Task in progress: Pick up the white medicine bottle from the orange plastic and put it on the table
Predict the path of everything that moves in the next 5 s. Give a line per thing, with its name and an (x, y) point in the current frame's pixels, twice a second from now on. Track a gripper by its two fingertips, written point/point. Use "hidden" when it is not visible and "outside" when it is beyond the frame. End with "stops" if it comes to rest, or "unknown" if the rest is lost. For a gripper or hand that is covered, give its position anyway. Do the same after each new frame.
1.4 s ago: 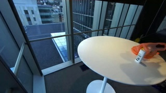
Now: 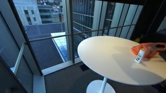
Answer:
white medicine bottle with orange label: (147, 51) (147, 51) (147, 51) (147, 51) (147, 51) (147, 51) (147, 51) (147, 50) (149, 44) (147, 38) (145, 36)
gripper: outside outside/(164, 43) outside/(159, 45) (163, 46)/(154, 46) (157, 45)/(148, 46) (152, 46)/(144, 46) (150, 48)/(143, 48) (148, 48)/(144, 48) (152, 41)/(147, 41) (150, 34)/(146, 34) (148, 33)/(144, 32)

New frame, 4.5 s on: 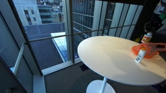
white medicine bottle with orange label: (147, 38) (145, 37) (144, 45) (144, 52) (142, 56) (139, 58) (137, 59) (135, 60) stops
gripper: (151, 34)/(146, 34) (149, 32)/(144, 32) (146, 40)/(142, 41) (147, 47)/(143, 48) (144, 51)/(140, 52) (140, 54)/(136, 55) (138, 55)/(133, 55) (142, 50)/(134, 51) (153, 44)/(144, 45) (164, 35)/(157, 37) outside/(165, 30)

